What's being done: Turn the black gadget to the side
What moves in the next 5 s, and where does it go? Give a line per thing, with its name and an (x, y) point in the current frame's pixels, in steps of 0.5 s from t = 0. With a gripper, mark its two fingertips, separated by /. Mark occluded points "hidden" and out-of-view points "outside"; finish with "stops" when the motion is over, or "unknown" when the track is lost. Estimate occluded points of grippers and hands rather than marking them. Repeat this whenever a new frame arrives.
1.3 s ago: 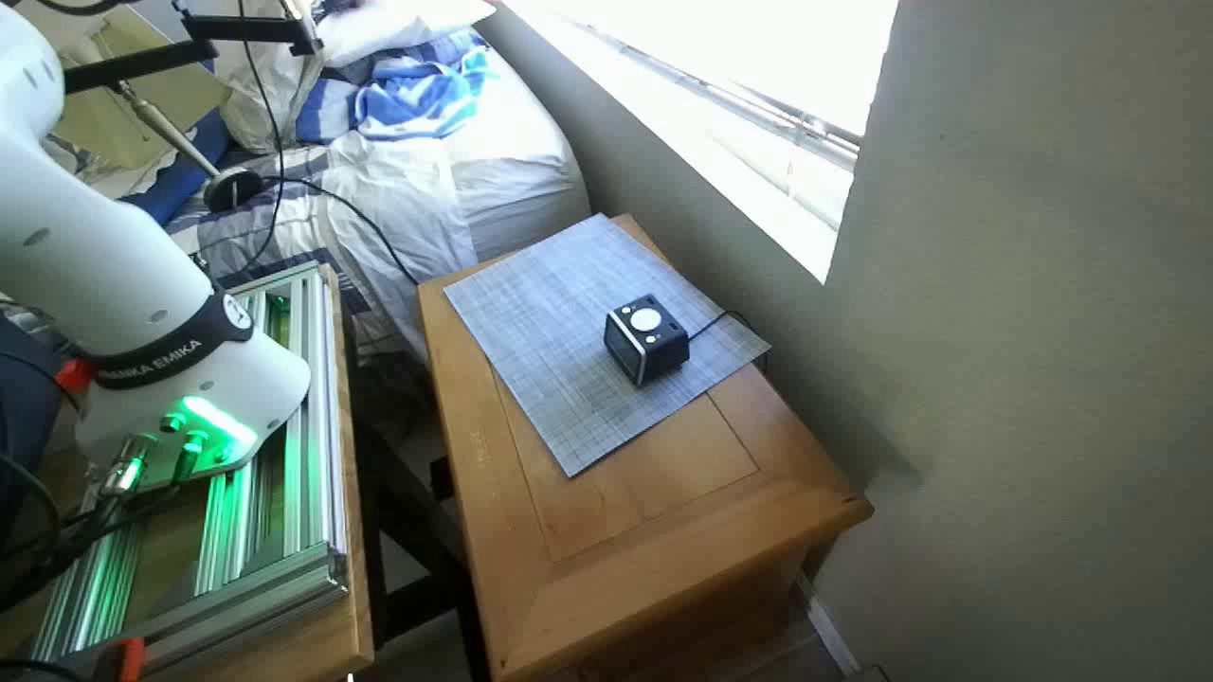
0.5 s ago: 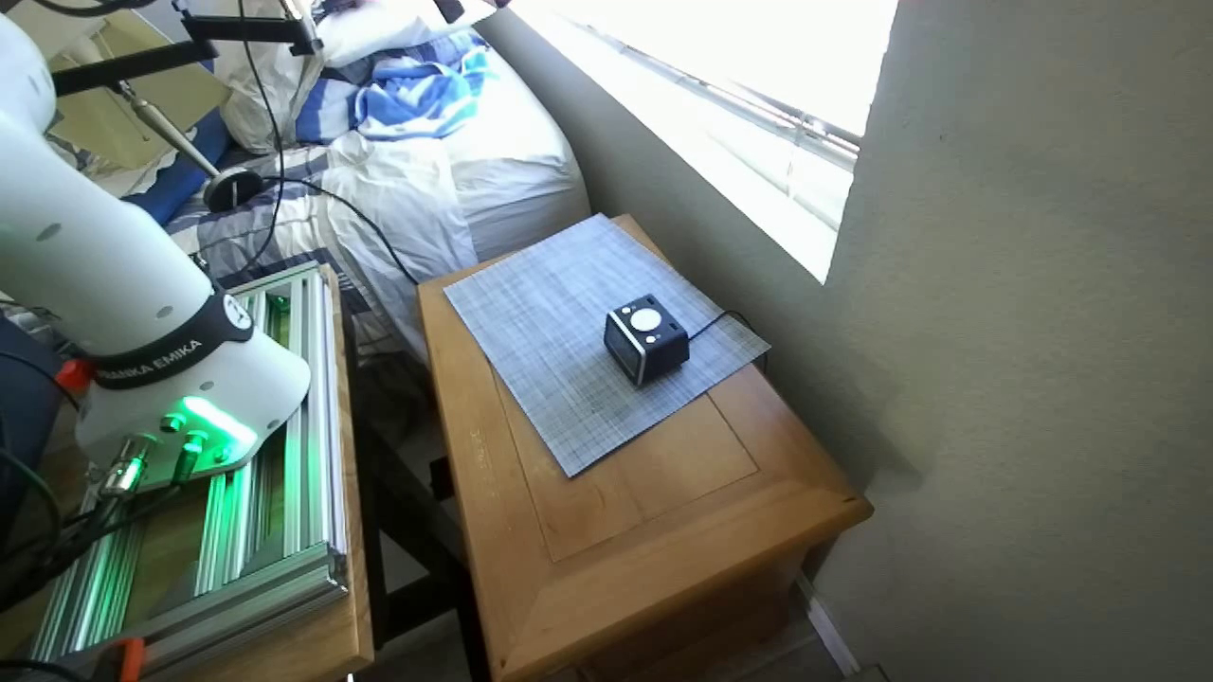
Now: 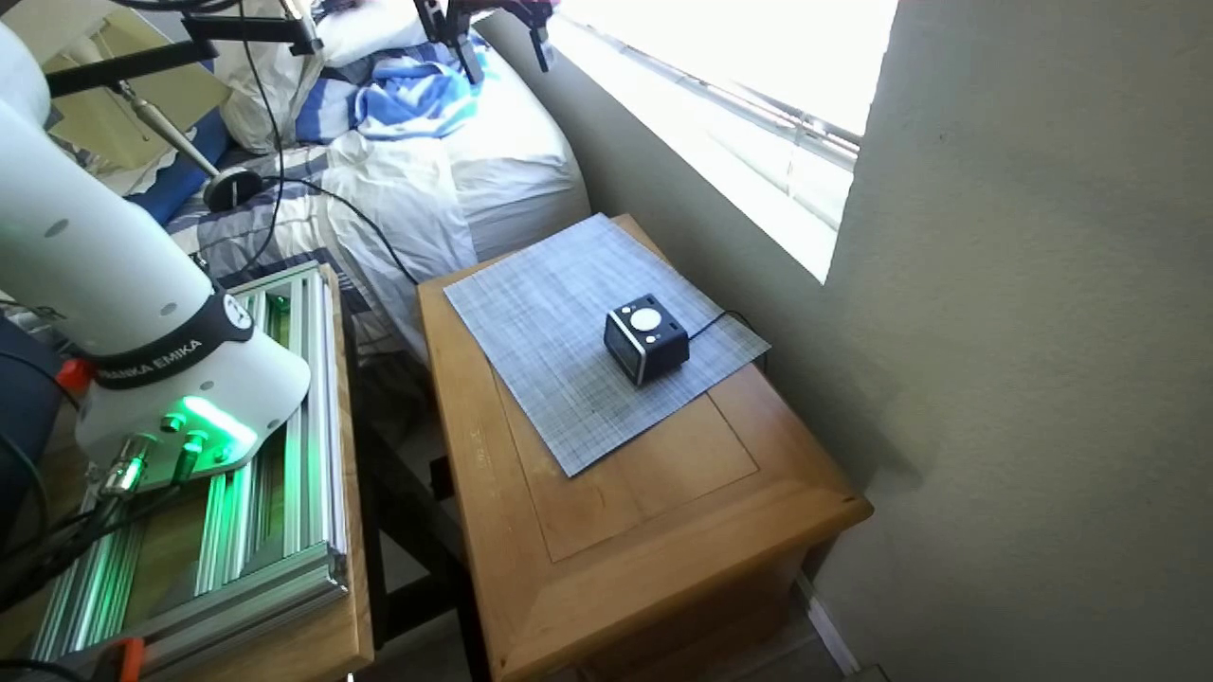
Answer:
gripper: (549, 67)/(483, 80) (587, 126)/(515, 135) (605, 179)/(536, 190) (608, 180)/(539, 191) (616, 225)/(548, 234) (627, 252)/(560, 266) (635, 263)/(573, 280) (639, 266)/(579, 283) (637, 275)/(578, 292) (647, 280)/(590, 300) (653, 286)/(598, 308)

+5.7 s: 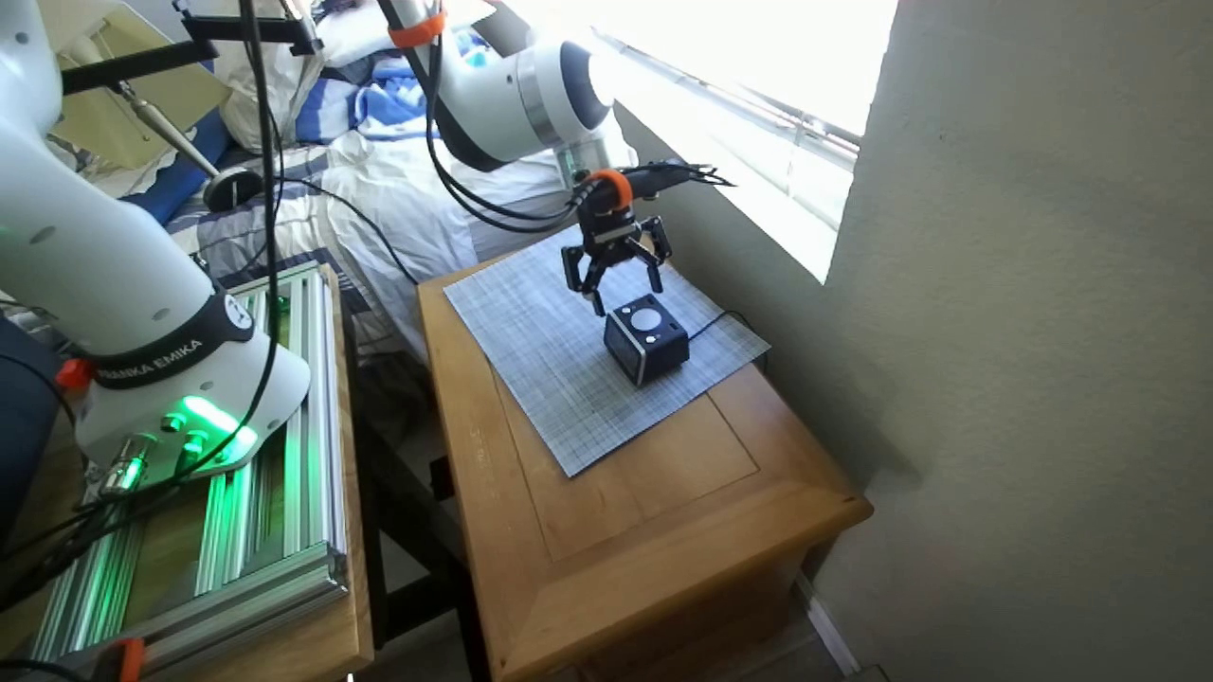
black cube alarm clock: (646, 339) (646, 339) (646, 339) (646, 339) (648, 339) (652, 340) (656, 341) (656, 333) (651, 326) (638, 321) (631, 319)

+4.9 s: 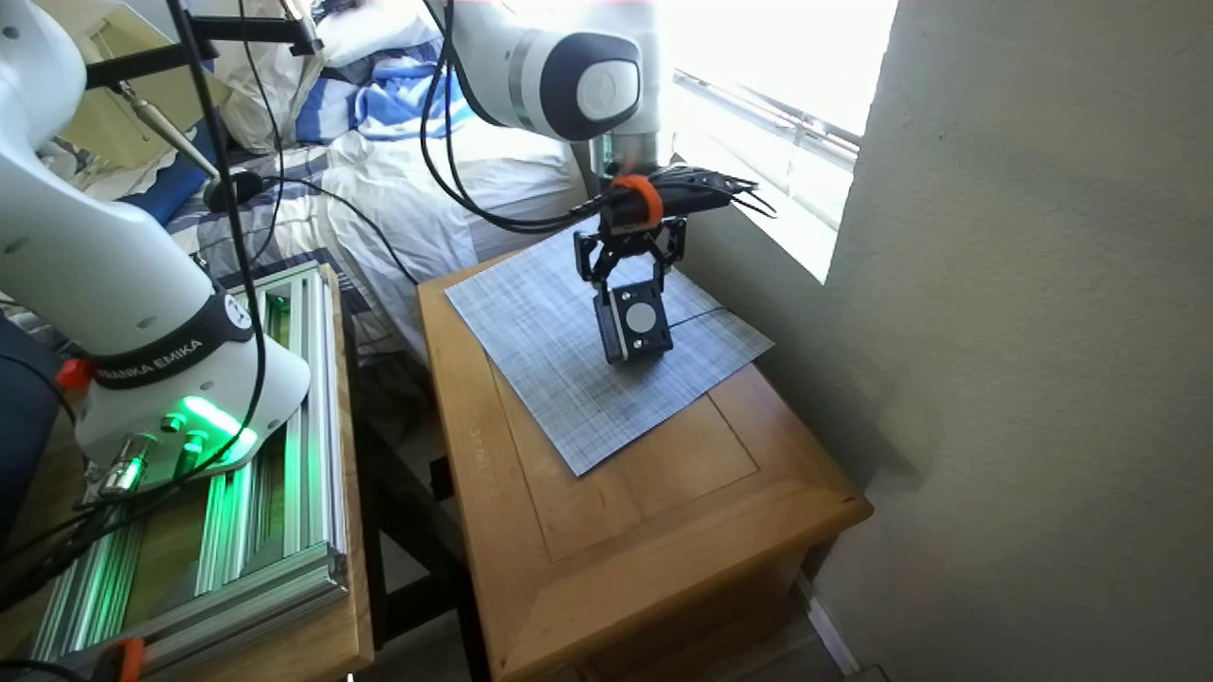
black cube alarm clock: (633, 322) (625, 312) (612, 295) (606, 287) (609, 291) stops
gripper: (656, 290)/(607, 302) (649, 283)/(602, 295) (634, 264)/(588, 277) (629, 257)/(585, 271) (632, 260)/(587, 274) (641, 273)/(595, 287) (643, 281)/(596, 294) (635, 289)/(581, 303) (639, 283)/(584, 298) (648, 268)/(589, 280) (649, 250)/(584, 253)

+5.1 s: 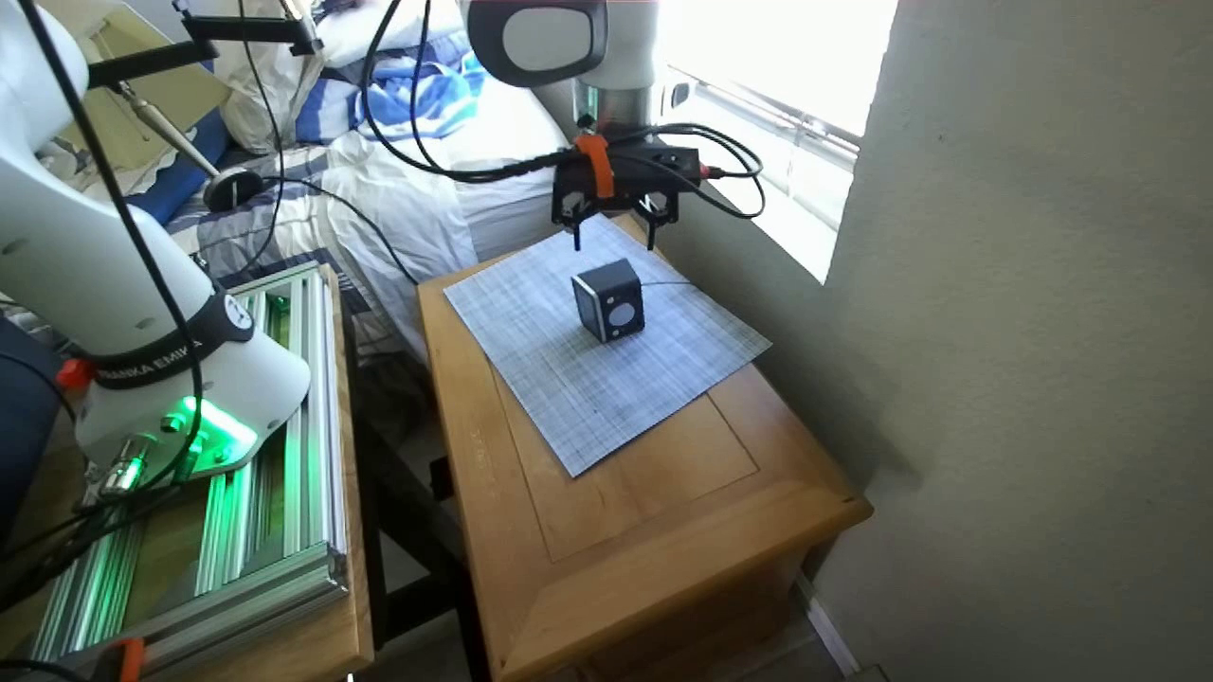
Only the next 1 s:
gripper: (647, 247)/(581, 248) (628, 215)/(563, 204) (624, 188)/(560, 175)

